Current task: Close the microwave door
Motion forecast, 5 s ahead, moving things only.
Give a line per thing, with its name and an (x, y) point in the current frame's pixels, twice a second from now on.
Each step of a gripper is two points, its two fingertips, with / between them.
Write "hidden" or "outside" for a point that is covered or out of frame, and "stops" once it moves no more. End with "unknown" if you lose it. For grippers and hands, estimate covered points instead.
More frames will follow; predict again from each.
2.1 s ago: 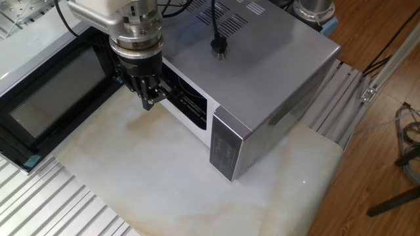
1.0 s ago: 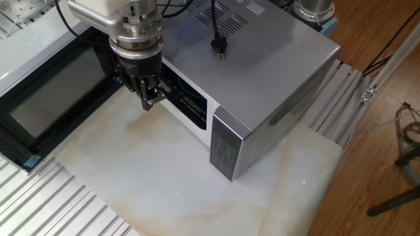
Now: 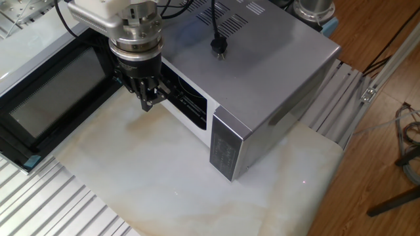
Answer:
gripper: (148, 107)/(147, 107) (148, 104)/(147, 104) (152, 106)/(151, 105) (159, 103)/(158, 103) (153, 124)/(153, 124) (169, 107)/(168, 107) (162, 119)/(162, 118) (151, 100)/(151, 100) (151, 97)/(150, 97) (152, 99)/(151, 99) (152, 102)/(152, 101)

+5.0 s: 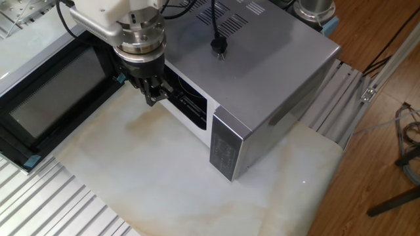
gripper: (152, 102)/(152, 101) (152, 103)/(152, 103) (152, 105)/(152, 105) (151, 105)/(150, 105) (153, 105)/(153, 105) (154, 106)/(154, 105) (152, 106)/(152, 105) (153, 104)/(152, 104) (156, 105)/(156, 105) (154, 108)/(153, 108) (153, 111)/(152, 111)

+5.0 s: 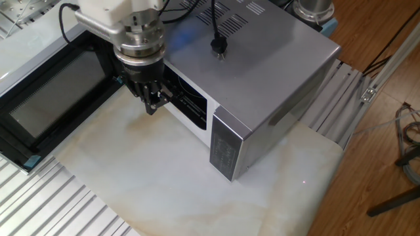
gripper: (152, 111)/(152, 111) (140, 118)/(140, 118) (138, 122)/(138, 122) (138, 121)/(137, 121) (114, 118)/(114, 118) (103, 118)/(103, 118) (100, 112)/(100, 112) (99, 120)/(99, 119) (94, 127)/(94, 127) (93, 101)/(93, 101) (94, 85)/(94, 85)

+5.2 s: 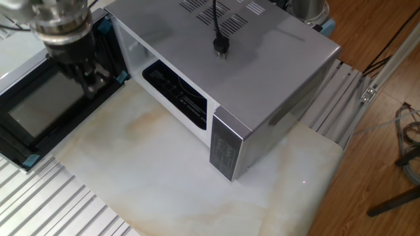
gripper: (92, 93)/(92, 93) (82, 112)/(82, 112) (85, 91)/(85, 91) (86, 68)/(86, 68) (85, 67)/(84, 66) (68, 56)/(68, 56) (34, 31)/(33, 31) (22, 32)/(21, 31) (21, 45)/(20, 45) (25, 59)/(24, 59) (30, 67)/(29, 67)

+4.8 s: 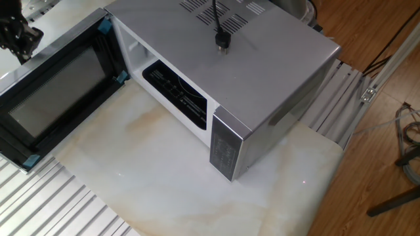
microwave door: (58, 92) (61, 95) (70, 100) (78, 104) (89, 106) (109, 107) (125, 104) (139, 101) (151, 96) (155, 94) (156, 94)
gripper: (29, 65)/(28, 65) (32, 71)/(31, 71) (37, 78)/(36, 78) (46, 88)/(45, 87) (58, 96)/(57, 96) (77, 101)/(77, 101) (97, 100)/(97, 100) (123, 102)/(122, 102) (139, 104)/(139, 104) (146, 99)/(145, 98) (153, 90)/(152, 90)

